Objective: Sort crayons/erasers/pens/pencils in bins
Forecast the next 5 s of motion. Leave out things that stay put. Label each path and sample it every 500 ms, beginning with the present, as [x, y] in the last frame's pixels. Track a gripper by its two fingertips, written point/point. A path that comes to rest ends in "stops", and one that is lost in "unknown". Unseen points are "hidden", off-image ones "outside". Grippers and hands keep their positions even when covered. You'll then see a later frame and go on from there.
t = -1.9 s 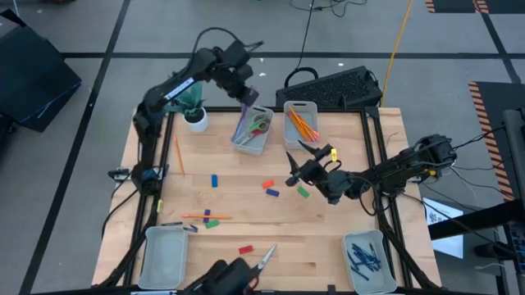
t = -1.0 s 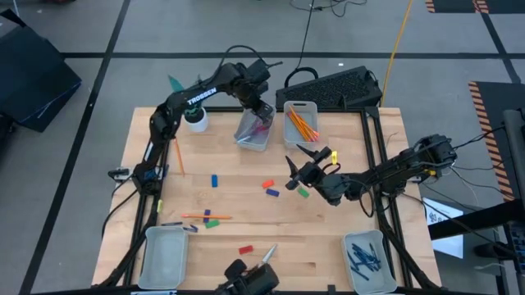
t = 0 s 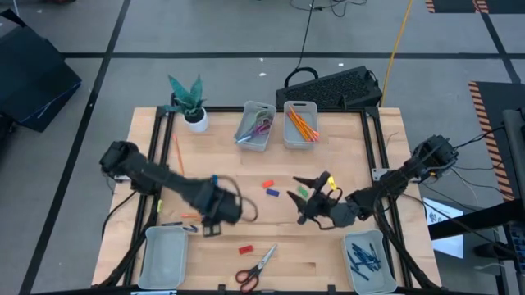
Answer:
orange pencil: [207, 216] [207, 216] hidden hidden [229, 201] [231, 200] [233, 198] hidden hidden hidden [300, 126]
robot's left gripper: [212, 204]/[213, 215] [200, 207]/[201, 218] [194, 209]/[194, 216] [201, 209]/[201, 210] [243, 200]/[243, 201] [254, 198]/[254, 199] [253, 202]/[253, 204] [244, 187]/[243, 200] [239, 179]/[241, 193] [230, 170]/[234, 182] [190, 159]/[201, 160]
robot's right gripper: [287, 190]/[293, 177] [283, 197]/[287, 183] [282, 198]/[287, 184] [285, 194]/[290, 180] [270, 202]/[273, 188] [242, 199]/[244, 186] [242, 202]/[243, 199] [260, 172]/[260, 171] [304, 120]/[305, 120] [307, 133]/[309, 132] [299, 137]/[304, 131]

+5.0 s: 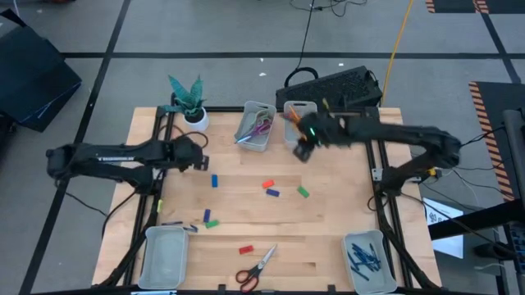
orange pencil: [179, 156] [179, 156] [179, 156] [181, 156] [200, 162] [232, 173] hidden hidden hidden [301, 197] [298, 193]
robot's left gripper: [190, 159]/[201, 160] [187, 154]/[195, 152] [174, 154]/[181, 152] [177, 155]/[181, 154] [196, 152]/[196, 152] [247, 163]/[247, 163] [255, 175]/[255, 175] [256, 172]/[256, 172] [256, 175]/[256, 176] [270, 171]/[271, 183] [270, 172]/[271, 183]
robot's right gripper: [299, 137]/[304, 131] [298, 172]/[300, 165] [300, 179]/[301, 172] [300, 186]/[301, 179] [298, 185]/[300, 177] [275, 181]/[278, 172] [256, 179]/[257, 170] [263, 175]/[264, 172] [262, 169]/[262, 169] [263, 168]/[263, 168] [309, 202]/[312, 198]

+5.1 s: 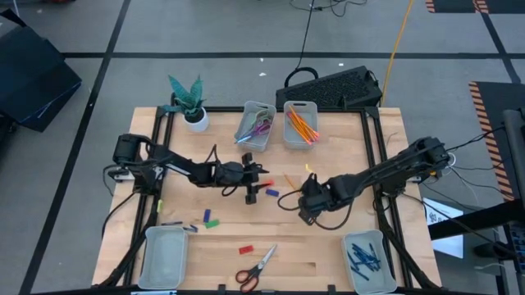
orange pencil: [297, 192] [295, 190] [294, 183] [299, 136] [302, 126] stops
robot's left gripper: [269, 173]/[270, 184] [268, 175]/[268, 186] [256, 172]/[257, 182] [240, 168]/[242, 177] [234, 171]/[236, 182] [231, 206]/[230, 222] [193, 208]/[203, 216] [198, 209]/[209, 213] [202, 215]/[214, 219] [203, 216]/[206, 217] [196, 210]/[199, 212]
robot's right gripper: [310, 205]/[315, 200] [307, 209]/[311, 206] [299, 202]/[300, 202] [317, 150]/[318, 150] [315, 135]/[318, 133] [291, 140]/[294, 135] [285, 179]/[285, 172] [286, 186]/[285, 178] [290, 192]/[289, 183] [292, 192]/[291, 184] [291, 197]/[291, 188]

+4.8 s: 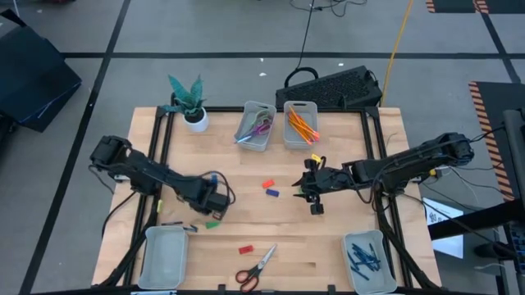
robot's left gripper: [204, 206]/[206, 208] [175, 237]/[178, 239] [158, 251]/[162, 254] [170, 245]/[179, 251] [205, 211]/[210, 222] [210, 213]/[214, 225] [209, 217]/[213, 227] [209, 222]/[209, 223] [205, 231]/[206, 233] [209, 228]/[216, 233] [207, 227]/[213, 232]

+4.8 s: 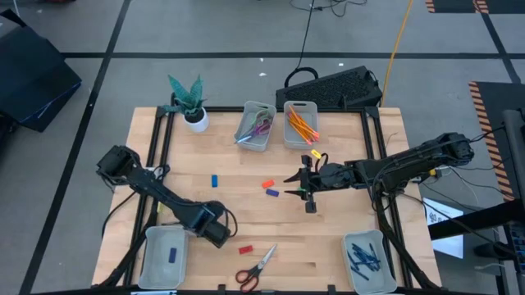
robot's left gripper: [207, 226]/[213, 232] [207, 228]/[212, 232] [209, 227]/[212, 230] [185, 237]/[188, 239] [161, 251]/[164, 254] [159, 251]/[168, 259] [176, 195]/[182, 209] [164, 184]/[165, 202] [164, 195]/[162, 213] [156, 200]/[154, 216] [161, 197]/[159, 209]
robot's right gripper: [284, 191]/[283, 182] [284, 191]/[284, 182] [284, 191]/[284, 182] [284, 191]/[283, 182] [284, 191]/[284, 182] [284, 189]/[284, 180] [283, 181]/[284, 169] [282, 174]/[284, 159] stops

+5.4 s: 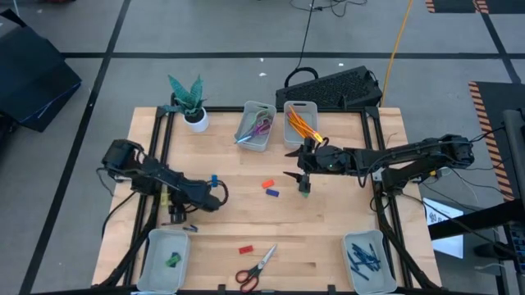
yellow eraser: [164, 199] [163, 199] [164, 199] [166, 199] [168, 199] [168, 199] [168, 200] [168, 201] hidden hidden [194, 196]
robot's left gripper: [167, 193]/[168, 205] [165, 196]/[168, 209] [158, 197]/[161, 211] [164, 197]/[164, 203] [175, 194]/[177, 199] [169, 194]/[177, 202] [164, 201]/[171, 210] [168, 200]/[171, 208] [182, 185]/[187, 193] [166, 168]/[175, 180] [166, 168]/[174, 178]
robot's right gripper: [283, 171]/[285, 156] [283, 171]/[285, 156] [284, 172]/[287, 157] [286, 173]/[288, 158] [286, 173]/[288, 158] [286, 174]/[288, 158] [287, 174]/[289, 159] [291, 176]/[293, 161] [290, 176]/[292, 161] [287, 176]/[289, 161] [292, 184]/[293, 169]

